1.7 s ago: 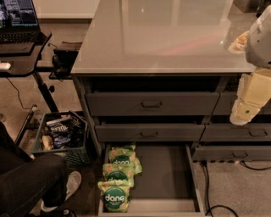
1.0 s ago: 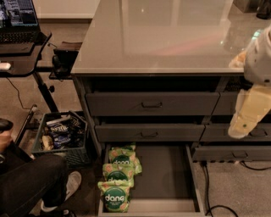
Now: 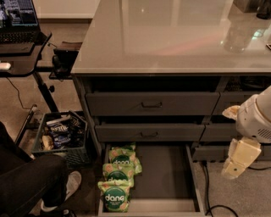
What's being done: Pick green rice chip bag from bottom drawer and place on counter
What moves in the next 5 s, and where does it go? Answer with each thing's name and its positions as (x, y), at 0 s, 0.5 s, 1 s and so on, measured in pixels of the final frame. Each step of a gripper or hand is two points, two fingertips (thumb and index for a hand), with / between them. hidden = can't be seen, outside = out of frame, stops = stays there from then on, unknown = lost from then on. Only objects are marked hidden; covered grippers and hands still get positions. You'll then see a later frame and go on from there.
robot gripper: (223, 113)/(227, 176) (217, 125)/(219, 185) (201, 142)/(202, 197) (191, 150)/(193, 200) (183, 152)/(183, 199) (176, 150)/(175, 196) (168, 149)/(166, 194) (165, 156)/(165, 200) (161, 161)/(157, 202) (156, 166)/(149, 205) (154, 167)/(147, 206)
human hand: outside (1, 117)/(6, 120) (4, 120)/(12, 123) outside outside outside outside outside outside outside outside

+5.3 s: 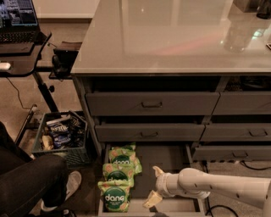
robot gripper: (153, 167)/(145, 206) (147, 170)/(142, 209) (141, 173)/(139, 212) (139, 174)/(136, 212) (136, 174)/(132, 211) (134, 175)/(128, 210) (130, 177)/(122, 207) (125, 179)/(120, 203) (122, 182)/(119, 202) (121, 184)/(118, 203) (119, 186)/(116, 203)

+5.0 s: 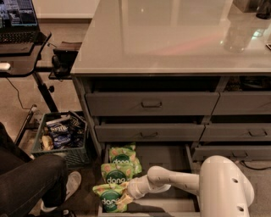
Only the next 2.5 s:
green rice chip bag: (111, 198) (111, 198) (112, 198) (114, 196) (120, 191) (129, 183)
robot gripper: (119, 186)/(116, 203) (119, 186)/(116, 203) (120, 186)/(118, 202) (123, 184)/(120, 200) (130, 179)/(126, 196) (139, 173)/(134, 189)

